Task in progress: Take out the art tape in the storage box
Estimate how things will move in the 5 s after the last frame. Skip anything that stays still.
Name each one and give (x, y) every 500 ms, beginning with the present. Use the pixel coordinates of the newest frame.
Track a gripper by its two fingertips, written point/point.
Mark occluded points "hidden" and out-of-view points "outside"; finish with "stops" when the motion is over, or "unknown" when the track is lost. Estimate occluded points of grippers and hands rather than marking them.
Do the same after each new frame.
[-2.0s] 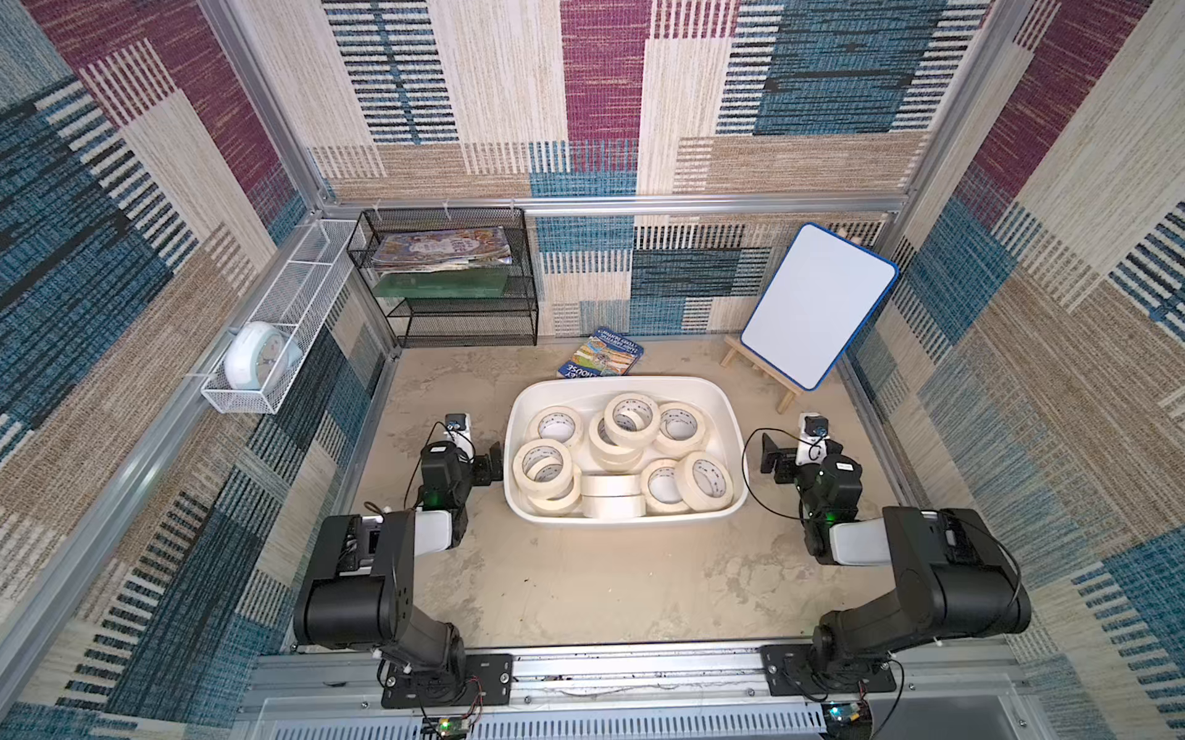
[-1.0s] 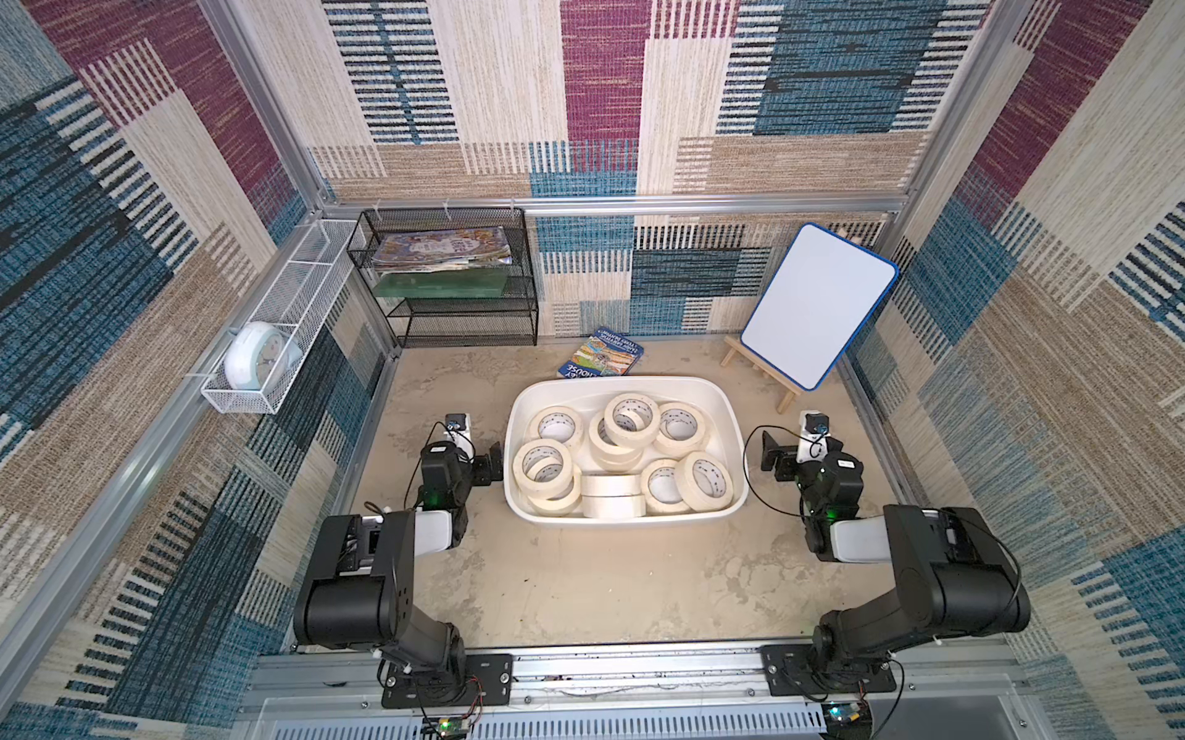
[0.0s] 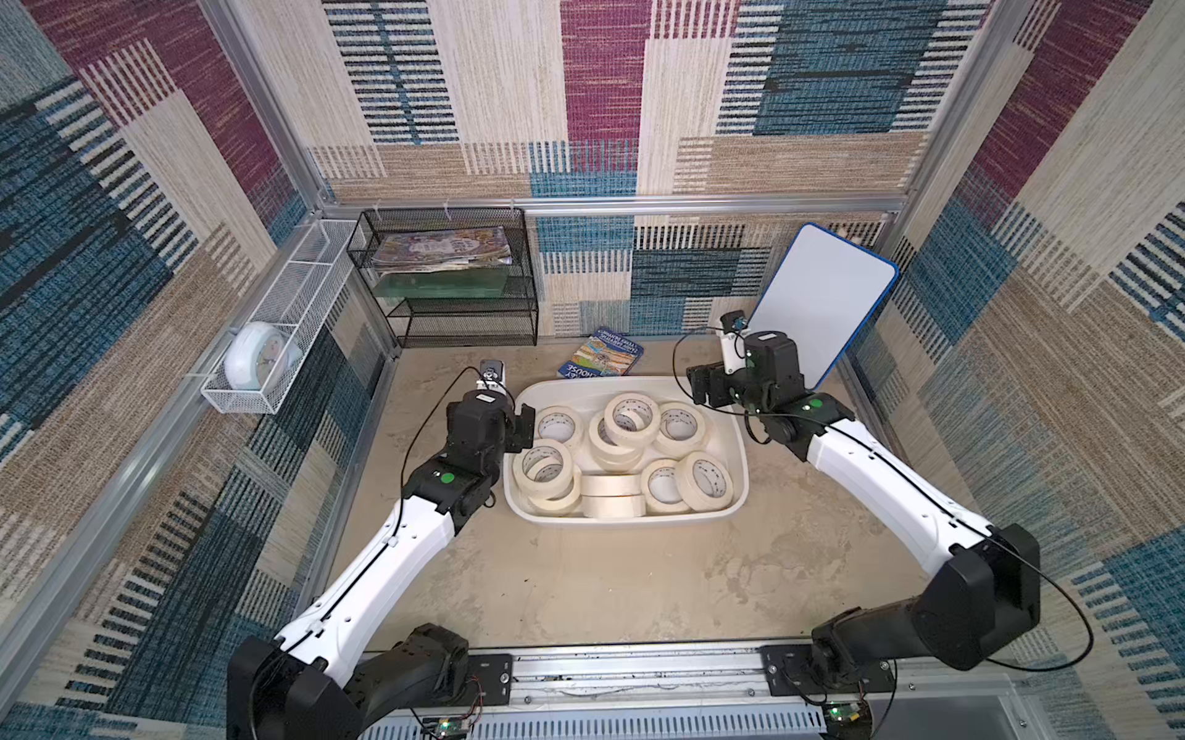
cream masking tape roll: (631, 418) (631, 418) (631, 418) (651, 397) (764, 428) (771, 439) (761, 433) stops
cream masking tape roll: (542, 466) (542, 466) (542, 466) (542, 466) (542, 466) (542, 466) (542, 466) (542, 466) (542, 466) (531, 456) (476, 426)
robot's left gripper: (472, 404)/(522, 406) (507, 425)/(555, 433) (506, 430)/(554, 437) (506, 439)/(552, 444) (519, 443)/(562, 450) (522, 449)/(564, 457) (519, 454)/(561, 462) (538, 466)/(573, 475) (551, 478)/(575, 486) (564, 464)/(572, 466) (523, 404)/(534, 406)
robot's right gripper: (691, 370)/(737, 361) (646, 410)/(676, 401) (644, 412)/(660, 408) (664, 395)/(670, 393) (802, 412)/(811, 413) (791, 439)/(799, 441) (775, 432)/(795, 437) (742, 421)/(784, 426) stops

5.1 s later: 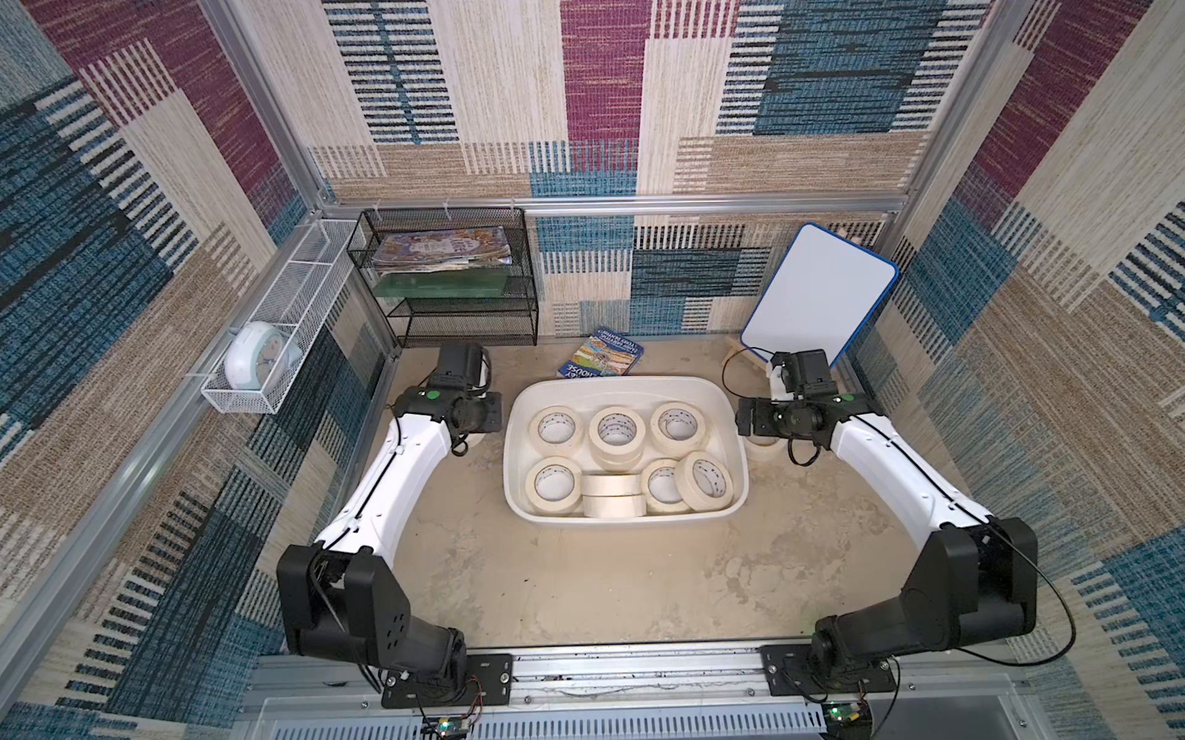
cream masking tape roll: (461, 418) (437, 435) (430, 436) (426, 437) hidden (426, 437) stops
cream masking tape roll: (679, 427) (679, 427) (679, 427) (679, 427) (679, 427) (684, 422) (765, 421) (823, 440) (820, 440) (817, 435) hidden
robot's left gripper: (482, 414)/(492, 414) (455, 425)/(464, 422) (447, 431)/(455, 428) (427, 428)/(467, 416) (475, 416)/(522, 414) (521, 442)/(568, 447) (539, 436)/(585, 443) (554, 423)/(599, 432) (558, 416)/(602, 425) (567, 401)/(610, 412) (581, 419)/(615, 428)
robot's right gripper: (738, 418)/(785, 422) (742, 419)/(790, 421) (737, 428)/(785, 429) (698, 424)/(738, 420) (689, 432)/(715, 429) (698, 424)/(706, 423) (796, 407)/(807, 408) (852, 449)/(862, 453) (835, 441)/(845, 445) (809, 423)/(853, 440) (756, 431)/(803, 441)

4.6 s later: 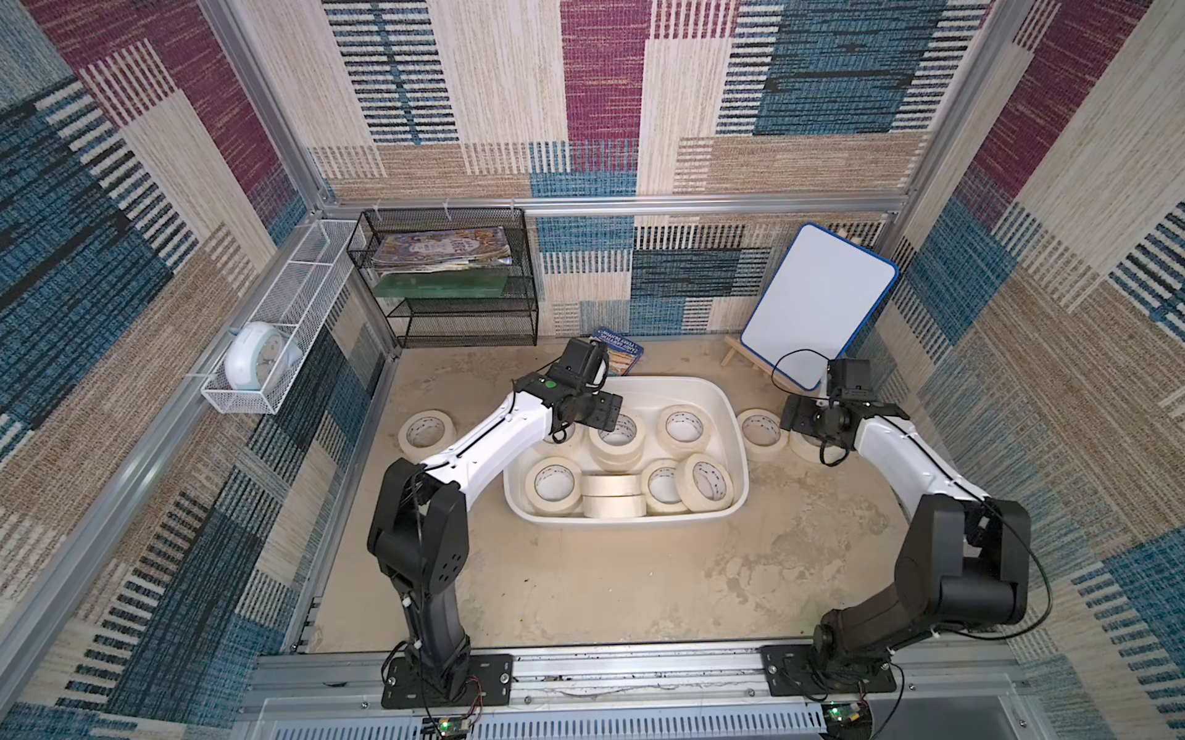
cream masking tape roll: (617, 433) (617, 433) (612, 423) (552, 414) (474, 441) (469, 458) (477, 448) (474, 431) (474, 431) (474, 431) hidden
robot's left gripper: (575, 401)/(614, 411) (578, 424)/(607, 432) (596, 424)/(602, 426) (526, 393)/(536, 394) (416, 467)/(426, 463) (444, 464)/(453, 462) (450, 452)/(459, 450) (450, 438)/(459, 436) (432, 433)/(467, 424) (464, 417)/(504, 414) (484, 419)/(524, 418)
robot's right gripper: (787, 416)/(832, 430) (753, 438)/(800, 446) (749, 439)/(795, 447) (742, 438)/(788, 445) (739, 435)/(785, 440) (739, 440)/(785, 444) (740, 441)/(786, 446) (732, 438)/(778, 441) (697, 417)/(738, 415) (684, 422)/(716, 419) (688, 432)/(707, 430)

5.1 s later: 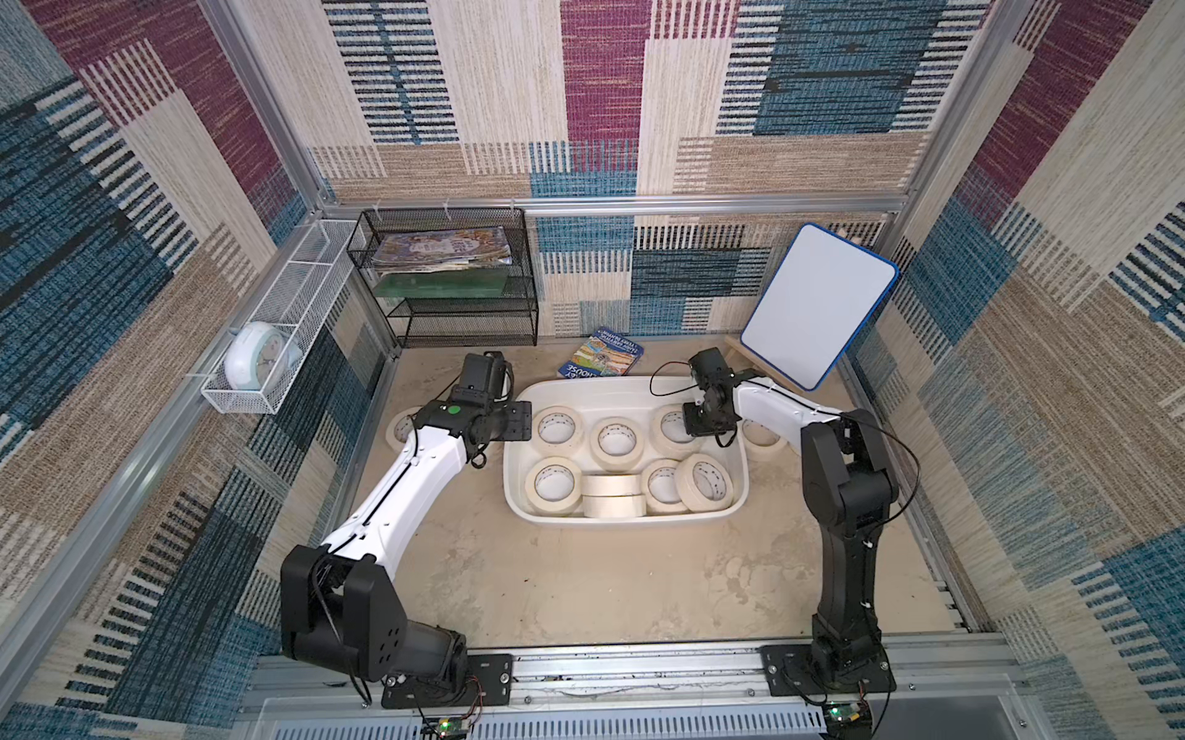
cream masking tape roll: (676, 429) (702, 398) (772, 449) (776, 473) stops
cream masking tape roll: (556, 429) (556, 429) (556, 429) (556, 429) (556, 429) (556, 429) (556, 429) (556, 429) hidden hidden (406, 514)
robot's left gripper: (486, 420)/(526, 419) (511, 408)/(550, 412) (554, 400)/(587, 406) (559, 415)/(590, 421) (556, 421)/(587, 425) (559, 417)/(587, 421) (569, 424)/(593, 428) (573, 427)/(587, 429) (581, 401)/(590, 403) (507, 421)/(518, 421) (421, 497)/(430, 491)
robot's right gripper: (694, 429)/(704, 428) (720, 397)/(732, 396) (815, 468)/(827, 473) (803, 503)/(814, 508) (793, 489)/(810, 496) (767, 456)/(797, 463) (756, 448)/(787, 451) (759, 442)/(789, 443) (734, 423)/(769, 423) (644, 418)/(686, 406) (632, 420)/(672, 406)

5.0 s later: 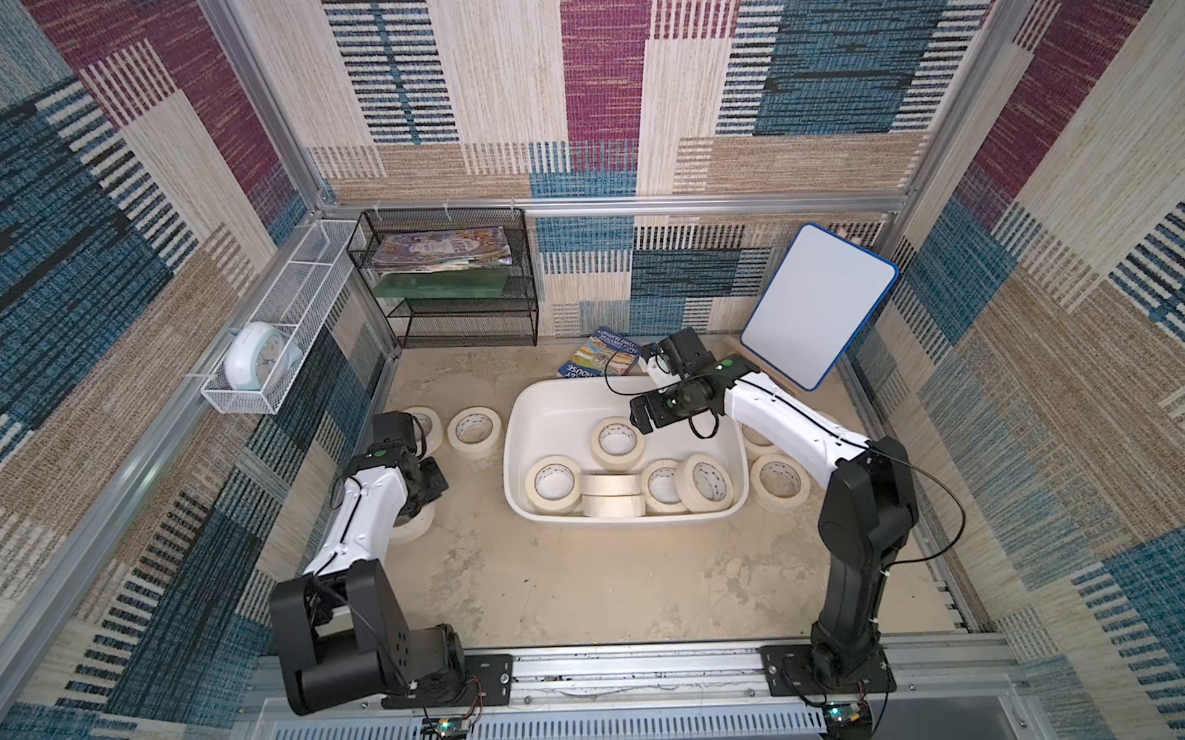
cream masking tape roll: (406, 514) (406, 493) (406, 481) stops
cream masking tape roll: (617, 440) (617, 440) (617, 440) (618, 440) (628, 429) (705, 422) (812, 449) (842, 479) stops
robot's left gripper: (421, 497)/(430, 491) (424, 472)/(433, 468) (427, 473)/(436, 469) (412, 468)/(444, 454) (445, 440)/(482, 434) (514, 428)/(550, 432) (532, 447)/(566, 453) (533, 457)/(564, 461) (531, 457)/(565, 460) (538, 473)/(569, 476) (546, 474)/(573, 477)
robot's right gripper: (632, 420)/(672, 406) (638, 436)/(678, 421) (630, 433)/(660, 423) (626, 437)/(649, 430) (637, 426)/(645, 423) (703, 411)/(713, 409) (883, 479)/(895, 485) (867, 493)/(877, 499) (849, 477)/(878, 493) (771, 425)/(810, 435) (758, 421)/(797, 427)

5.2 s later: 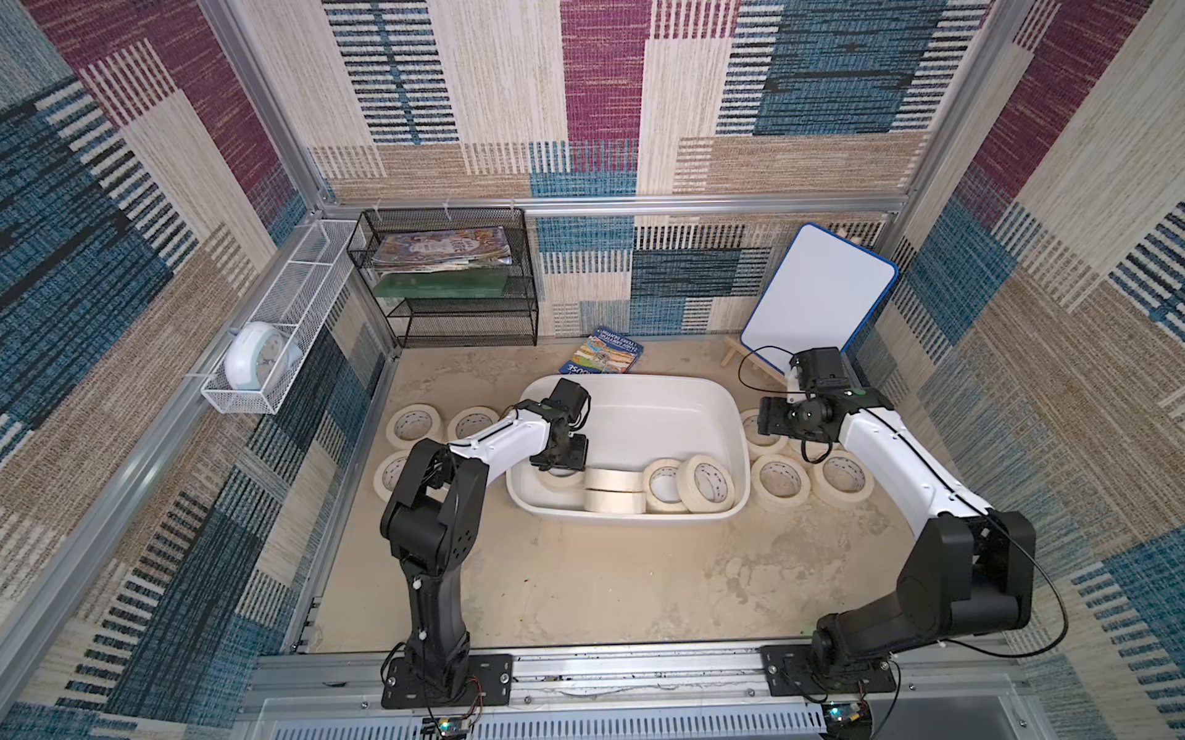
cream masking tape roll: (559, 468) (560, 445) (565, 441) (568, 432) (541, 441) (482, 473) (466, 490) (466, 486) stops
robot's left gripper: (551, 459)/(579, 462) (553, 429)/(585, 433) (531, 439)/(564, 442) (544, 439)/(552, 439) (540, 396)/(550, 396) (456, 471)/(467, 468) (436, 508)/(446, 503) (438, 497)/(447, 493) (440, 490)/(449, 486) (429, 483)/(461, 473) (479, 452)/(517, 451)
robot's right gripper: (760, 420)/(800, 426) (756, 424)/(795, 428) (752, 427)/(791, 431) (749, 430)/(788, 432) (728, 431)/(774, 430) (683, 451)/(724, 442) (680, 456)/(720, 445) (683, 461)/(722, 451) (675, 479)/(706, 471) (670, 491)/(699, 484) (673, 488)/(693, 484)

